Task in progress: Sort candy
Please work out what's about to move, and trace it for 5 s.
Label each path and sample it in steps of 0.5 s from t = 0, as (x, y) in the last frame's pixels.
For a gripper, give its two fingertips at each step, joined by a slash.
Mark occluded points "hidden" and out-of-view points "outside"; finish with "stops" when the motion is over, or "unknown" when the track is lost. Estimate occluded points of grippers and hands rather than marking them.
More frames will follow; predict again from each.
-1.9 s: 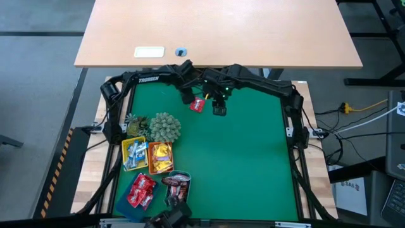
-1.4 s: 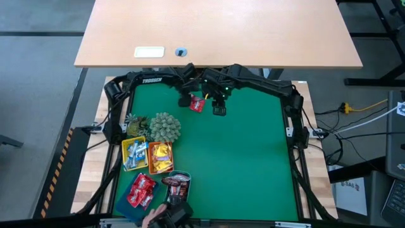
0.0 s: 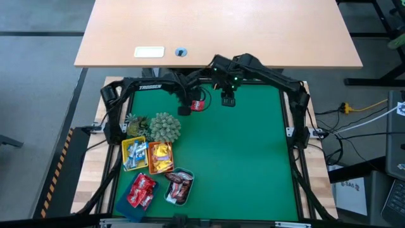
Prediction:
teal tub of brown candies: (179, 187) (179, 187) (179, 187) (179, 187) (179, 187) (179, 187) (178, 188) (173, 193) (168, 196) (159, 195) (160, 195)
robot's left gripper: (192, 102)/(192, 104) (194, 135)/(193, 136) (186, 171)/(185, 172) (186, 177)/(185, 180) (187, 183)/(186, 186) (191, 174)/(191, 180) (187, 168)/(186, 175) (182, 175)/(182, 176) (168, 178)/(168, 178) (164, 176)/(163, 177) (164, 174)/(164, 178)
robot's right gripper: (223, 99)/(223, 92) (221, 88)/(222, 82) (215, 90)/(215, 84) stops

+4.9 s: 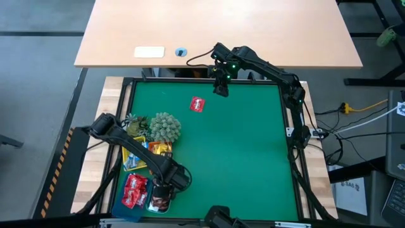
robot's left gripper: (164, 174)/(164, 178) (166, 170)/(166, 175) (180, 136)/(180, 140) (191, 102)/(192, 105) (194, 98)/(196, 101) (195, 101)/(198, 103) (196, 99)/(200, 102) (198, 101)/(202, 107) (198, 103)/(200, 107) (200, 105)/(200, 106) (201, 108)/(201, 108)
robot's right gripper: (214, 92)/(214, 87) (213, 92)/(214, 87) (213, 94)/(213, 88) (221, 95)/(221, 90) (215, 107)/(214, 101) (211, 108)/(210, 102) (211, 108)/(210, 102) (212, 108)/(211, 103) (212, 108)/(211, 103) (213, 106)/(212, 101) (216, 100)/(216, 94)

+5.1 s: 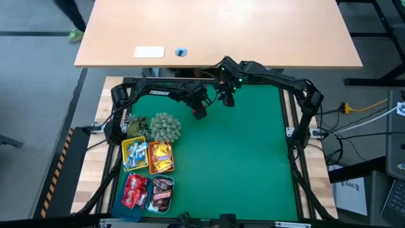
red candy packet: (198, 106) (178, 133) (159, 160) (143, 181) (143, 183) stops
robot's left gripper: (202, 108)/(202, 108) (196, 104)/(196, 104) (164, 137)/(164, 137) (140, 183)/(140, 183) (134, 182)/(136, 185) (164, 164)/(164, 166) (158, 121)/(158, 121) (153, 122)/(153, 123) (152, 121)/(152, 121) (158, 121)/(158, 122) (159, 118)/(159, 119)
robot's right gripper: (218, 100)/(218, 93) (225, 96)/(225, 89) (229, 98)/(229, 92) (224, 115)/(223, 108) (224, 128)/(222, 121) (238, 135)/(236, 127) (256, 124)/(256, 124) (256, 125)/(256, 124) (250, 127)/(250, 127) (249, 125)/(249, 125) (249, 132)/(249, 132)

